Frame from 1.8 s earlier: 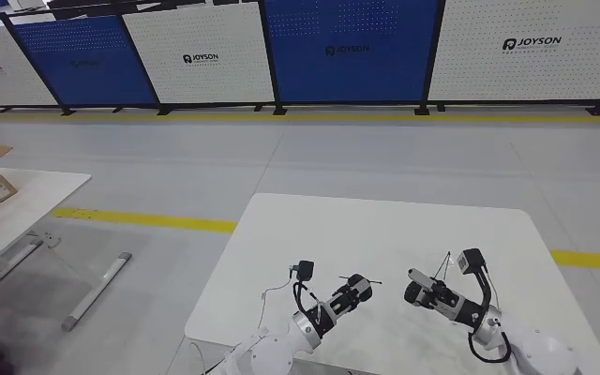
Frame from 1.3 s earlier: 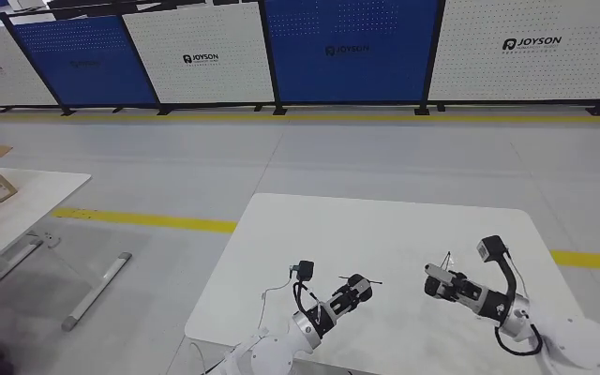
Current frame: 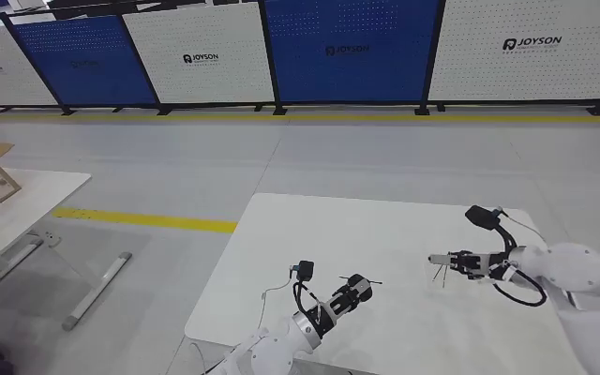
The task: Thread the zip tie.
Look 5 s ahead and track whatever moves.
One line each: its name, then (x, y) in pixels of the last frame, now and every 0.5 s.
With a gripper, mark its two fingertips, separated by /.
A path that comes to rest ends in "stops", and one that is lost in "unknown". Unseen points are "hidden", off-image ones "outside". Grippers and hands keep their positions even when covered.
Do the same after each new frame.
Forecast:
robot's right gripper: (429, 259)/(467, 268) (428, 258)/(466, 268) (415, 254)/(454, 268) (414, 254)/(453, 270) (418, 259)/(462, 271) (420, 257)/(463, 270) (434, 262)/(462, 270) (435, 265)/(457, 272) (439, 268)/(454, 272) stops

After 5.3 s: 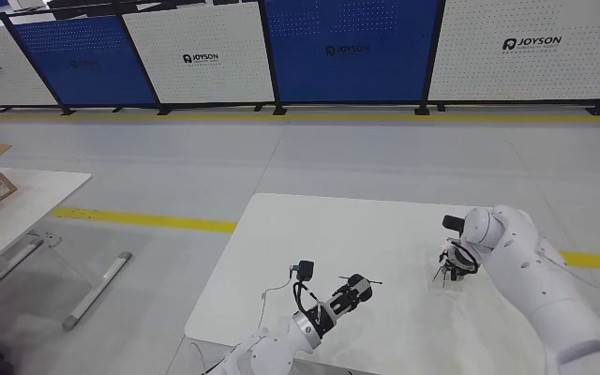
black zip tie: (446, 269) (446, 269) (446, 269) (446, 268) (447, 264) (449, 260) (449, 259) (457, 264) (468, 258) (472, 262) (464, 262)
robot's right gripper: (440, 271)/(451, 275) (438, 270)/(451, 274) (438, 272)/(450, 275) (445, 273)/(445, 273) (445, 269)/(446, 269) (446, 262)/(446, 263) (447, 262)/(447, 262) (454, 266)/(455, 266) (459, 256)/(460, 256) (467, 267)/(467, 267) (463, 254)/(464, 254)

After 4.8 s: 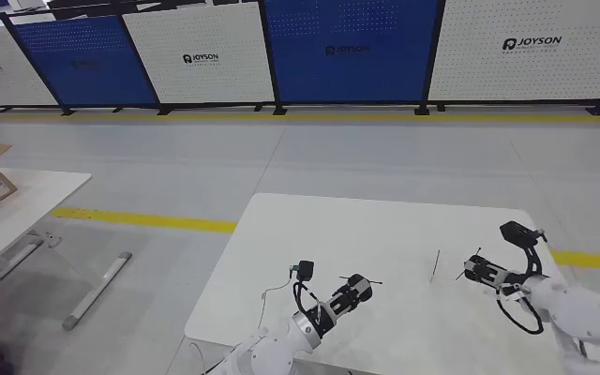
black zip tie: (361, 280) (361, 280) (361, 280) (361, 280) (361, 280) (361, 280) (361, 280) (367, 290) stops
black zip tie: (469, 264) (457, 260) (457, 260) (454, 262) (455, 265) (445, 274) (436, 277) (436, 277) (434, 278) (431, 286) (425, 293)
robot's left gripper: (370, 278)/(370, 278) (370, 278)/(370, 278) (370, 278)/(370, 278) (370, 278)/(370, 278) (370, 278)/(370, 278) (370, 278)/(370, 278) (370, 278)/(370, 278) (375, 289)/(376, 289) stops
robot's right gripper: (464, 264)/(465, 264) (451, 258)/(452, 258) (451, 258)/(452, 258) (448, 259)/(448, 260) (447, 262)/(447, 262) (438, 270)/(438, 271) (430, 272)/(431, 272) (431, 272)/(431, 272) (428, 274)/(429, 274) (418, 289)/(418, 289) (418, 288)/(418, 288)

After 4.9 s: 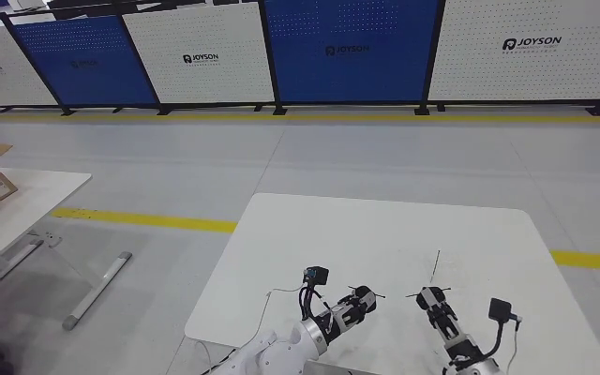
black zip tie: (428, 292) (413, 296) (413, 294) (413, 292) stops
robot's right gripper: (422, 287)/(422, 287) (408, 291)/(408, 291) (408, 287)/(408, 287) (408, 286)/(409, 286) (406, 288)/(406, 288) stops

